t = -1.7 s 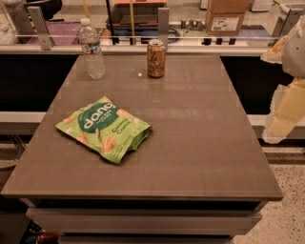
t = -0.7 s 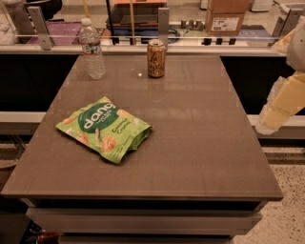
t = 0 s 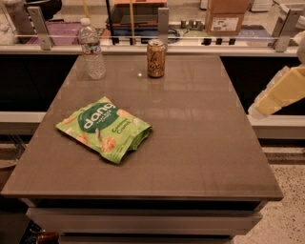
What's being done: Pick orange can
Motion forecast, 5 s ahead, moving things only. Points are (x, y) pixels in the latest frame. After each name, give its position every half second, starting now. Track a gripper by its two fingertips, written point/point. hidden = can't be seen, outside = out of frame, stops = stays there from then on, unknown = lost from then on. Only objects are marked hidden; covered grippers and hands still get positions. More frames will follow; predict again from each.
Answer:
robot gripper: (253, 114)/(295, 40) (242, 100)/(292, 31) (233, 87)/(285, 26) (226, 78)/(277, 23) (219, 71)/(269, 25) (201, 74)/(245, 32) (183, 76)/(222, 39) (170, 76)/(204, 45) (167, 74)/(198, 48) (165, 70)/(193, 46) (161, 67)/(186, 46)

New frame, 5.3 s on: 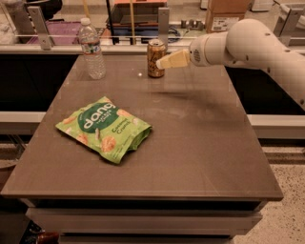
orange can: (156, 58) (156, 58) (156, 58) (156, 58) (157, 58) (157, 57) (156, 57) (156, 56) (160, 49) (164, 39) (165, 28)
robot gripper: (159, 64)/(181, 45) (153, 62)/(174, 44) (148, 60)/(166, 42) (145, 57)/(160, 41) (146, 54)/(157, 42) (147, 52)/(154, 42) (147, 51)/(152, 42) (147, 50)/(152, 41) (151, 42)/(156, 33) (155, 31)/(160, 22) (155, 20)/(161, 11)

